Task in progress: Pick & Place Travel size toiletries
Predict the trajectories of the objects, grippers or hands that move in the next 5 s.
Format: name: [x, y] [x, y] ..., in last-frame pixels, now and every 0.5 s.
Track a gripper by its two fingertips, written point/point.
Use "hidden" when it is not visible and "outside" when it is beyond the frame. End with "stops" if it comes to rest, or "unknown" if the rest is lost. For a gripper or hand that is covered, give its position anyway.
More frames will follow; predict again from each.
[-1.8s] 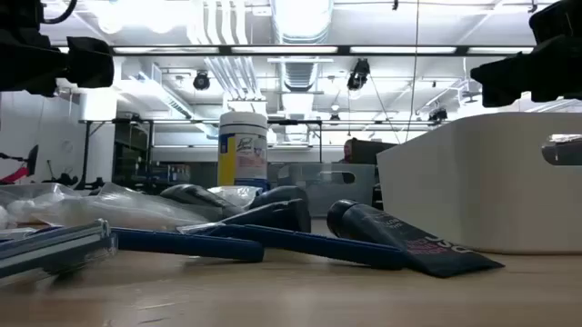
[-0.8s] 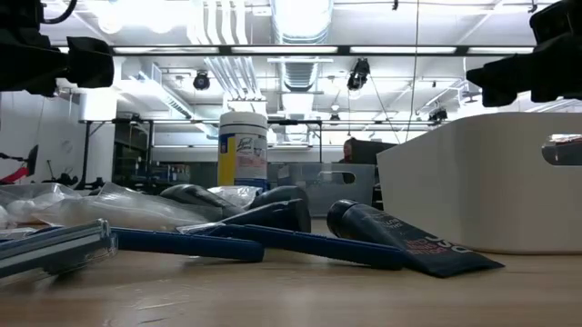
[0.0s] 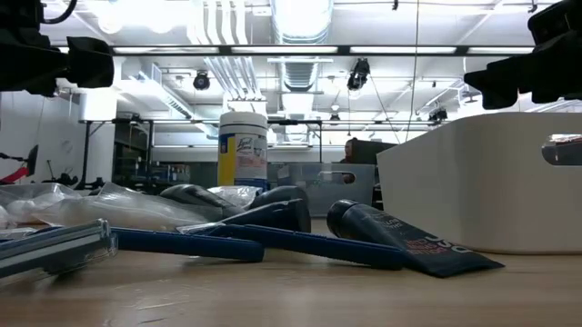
robot's right gripper: [486, 71]/[465, 80] [486, 71]/[465, 80] [483, 71]/[468, 80] [480, 67]/[469, 75] [477, 65]/[472, 69] [482, 65]/[476, 69] [482, 65]/[475, 70] [464, 55]/[456, 61] [436, 23]/[423, 35] [399, 1]/[382, 16] outside/[368, 6]

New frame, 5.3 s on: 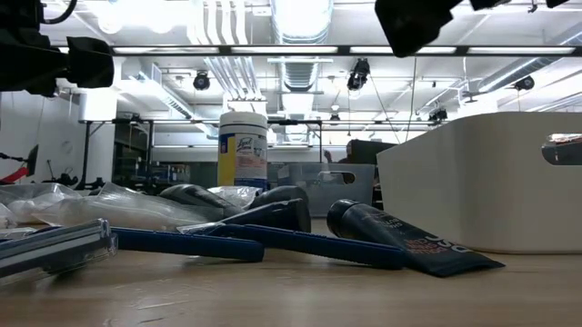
blue disposable razor: [293, 243] [293, 243] [293, 243] [293, 243] [293, 243] [293, 243] [291, 242] [288, 241] [287, 230] [300, 159] [312, 87]
robot's right gripper: outside outside outside [373, 85]/[333, 111] [346, 138]/[300, 161] [382, 191]/[341, 198] [373, 245]/[348, 241] [351, 260]/[340, 254] [350, 259]/[348, 258] [344, 176]/[342, 177] [354, 66]/[352, 70]

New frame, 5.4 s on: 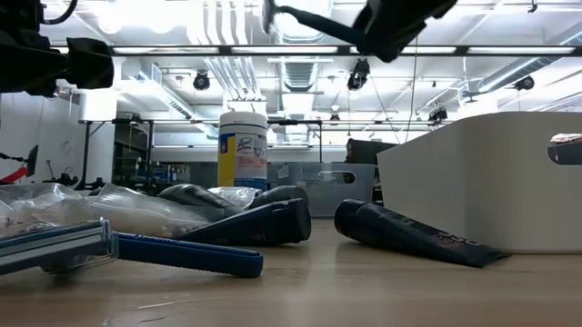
blue disposable razor: [323, 25] [352, 71] [357, 106] [324, 123] [310, 137] [324, 150] hidden hidden hidden hidden hidden
robot's right gripper: [367, 49]/[365, 51] [389, 105]/[388, 106] [386, 119]/[386, 120] [348, 136]/[349, 137] [315, 144]/[316, 145] [338, 151]/[340, 153] [341, 167]/[343, 169] [335, 166]/[345, 171] [302, 122]/[311, 130] [295, 95]/[299, 108] [299, 100]/[302, 117]

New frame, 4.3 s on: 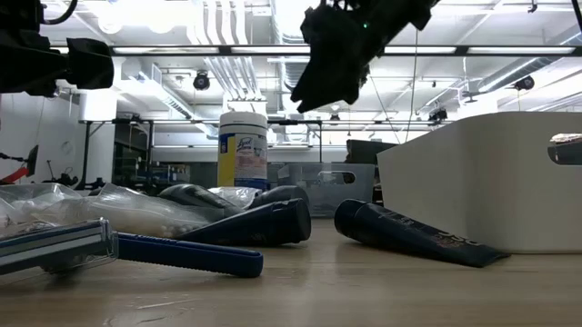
robot's right gripper: [292, 98]/[298, 109] [298, 96]/[301, 113] [296, 122]/[300, 135] [294, 164]/[296, 168] [295, 168]/[297, 171] [300, 185]/[302, 187] [291, 195]/[293, 194] [290, 192]/[291, 192] [336, 206]/[334, 200] [338, 177]/[340, 173] [315, 133]/[316, 135]

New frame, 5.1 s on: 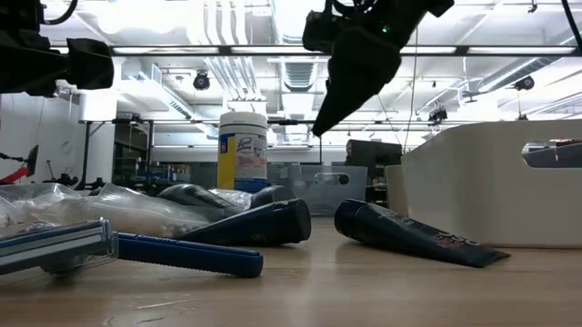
dark gray toiletry tube: [267, 202] [267, 202] [267, 202] [268, 202] [273, 201] [285, 194] [308, 168] [329, 145] [341, 120] [364, 127] [392, 129]
robot's right gripper: [315, 135]/[315, 136] [314, 168]/[315, 169] [265, 178]/[279, 180] [255, 210]/[271, 207] [284, 223]/[290, 217] [313, 219]/[313, 214] [342, 182]/[336, 181] [360, 152]/[352, 155] [364, 127]/[362, 134] [385, 137]/[386, 142] [408, 138]/[414, 145]

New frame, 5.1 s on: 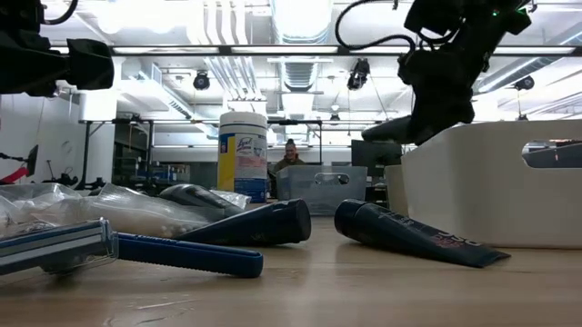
clear bag of cotton swabs: [129, 210] [129, 210] [129, 210] [129, 210] [129, 210] [129, 210] [129, 210] [129, 210] [130, 209] [130, 207] [140, 204]
robot's right gripper: [409, 139]/[417, 146] [423, 162]/[436, 166] [440, 183]/[457, 186] [430, 174]/[449, 178] [406, 143]/[423, 152] [389, 111]/[400, 124] [333, 96]/[343, 110] [256, 105]/[270, 125] [192, 154]/[217, 171] [199, 223]/[224, 222] [211, 239]/[229, 234]

